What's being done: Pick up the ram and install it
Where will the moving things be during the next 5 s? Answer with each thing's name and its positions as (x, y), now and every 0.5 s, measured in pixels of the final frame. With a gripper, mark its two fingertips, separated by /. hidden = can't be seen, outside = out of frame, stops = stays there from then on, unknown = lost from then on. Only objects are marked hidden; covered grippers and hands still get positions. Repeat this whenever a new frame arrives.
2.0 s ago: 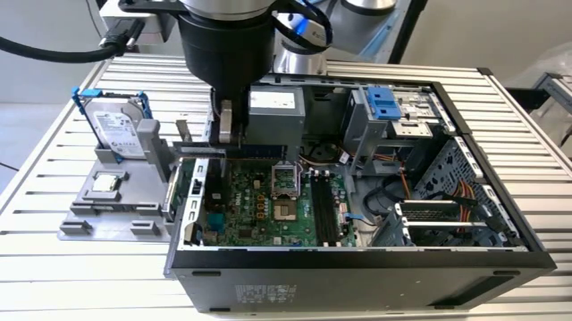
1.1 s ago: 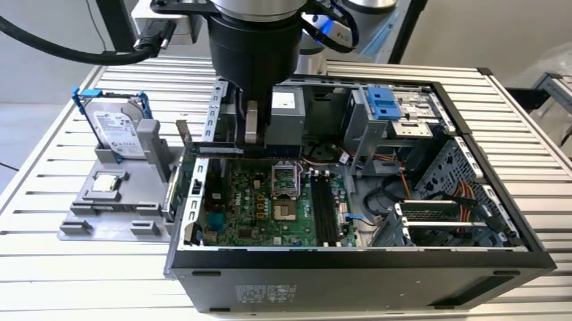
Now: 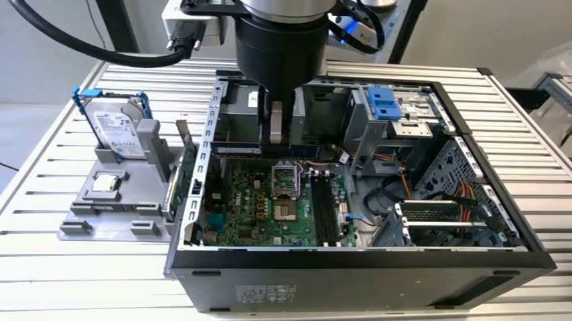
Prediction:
RAM stick: (266, 150) (280, 150) (294, 150) (308, 151) (322, 151) (335, 151) (349, 151) (362, 152) (369, 152) (376, 152) (384, 152)
gripper: (271, 153)/(271, 153) (281, 153)/(281, 153) (294, 153)/(294, 153) (312, 153)/(312, 153) (328, 153)/(328, 153) (341, 153)/(341, 153) (355, 153)/(355, 153) (367, 153)/(367, 153) (378, 153)/(378, 153) (385, 153)/(385, 153) (386, 153)/(386, 153)

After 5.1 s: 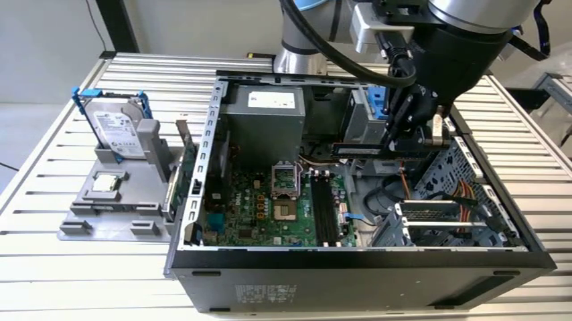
RAM stick: (385, 152) (382, 147) (379, 143) (377, 140) (375, 137) stops
gripper: (386, 153)/(386, 153) (385, 152)/(385, 152) (381, 144)/(381, 144) (378, 139)/(378, 139) stops

